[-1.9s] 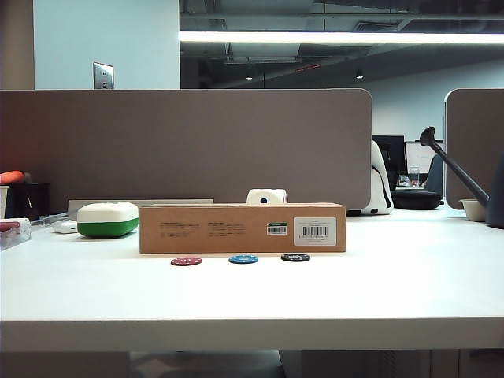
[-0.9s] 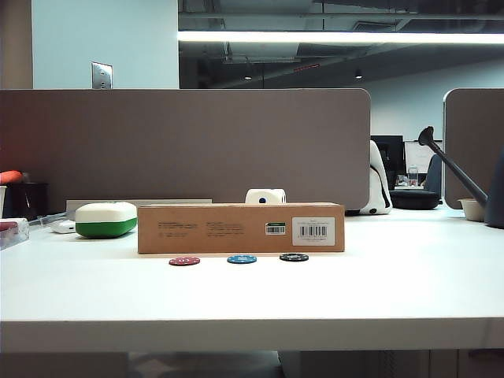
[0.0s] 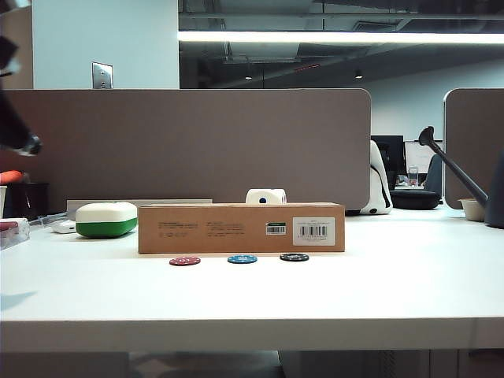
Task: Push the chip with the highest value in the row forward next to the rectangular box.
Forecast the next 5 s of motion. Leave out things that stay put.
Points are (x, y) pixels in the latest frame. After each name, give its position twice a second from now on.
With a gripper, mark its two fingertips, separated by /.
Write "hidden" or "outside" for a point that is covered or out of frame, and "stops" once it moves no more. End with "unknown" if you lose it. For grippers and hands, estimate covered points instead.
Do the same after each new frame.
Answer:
robot's left gripper: (40, 148)/(40, 148) (123, 117)/(123, 117) (181, 128)/(181, 128) (181, 128)/(181, 128) (181, 128)/(181, 128) (180, 128)/(180, 128) (178, 129)/(178, 129) (158, 132)/(158, 132) stops
robot's right gripper: outside outside outside outside (393, 185)/(393, 185) (306, 242)/(306, 242) (301, 260)/(301, 260) (300, 263)/(300, 263) (305, 261)/(305, 261) (297, 260)/(297, 260) (297, 256)/(297, 256)

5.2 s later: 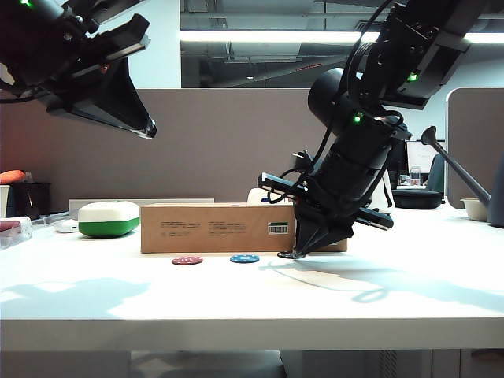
robot's left gripper: (156, 133)/(156, 133) (156, 133)/(156, 133) (157, 133)/(157, 133) (148, 127)/(148, 127) (34, 88)/(34, 88) outside outside outside outside outside outside
robot's right gripper: (294, 256)/(294, 256) (292, 258)/(292, 258) (296, 243)/(296, 243) (330, 129)/(330, 129) outside outside stops

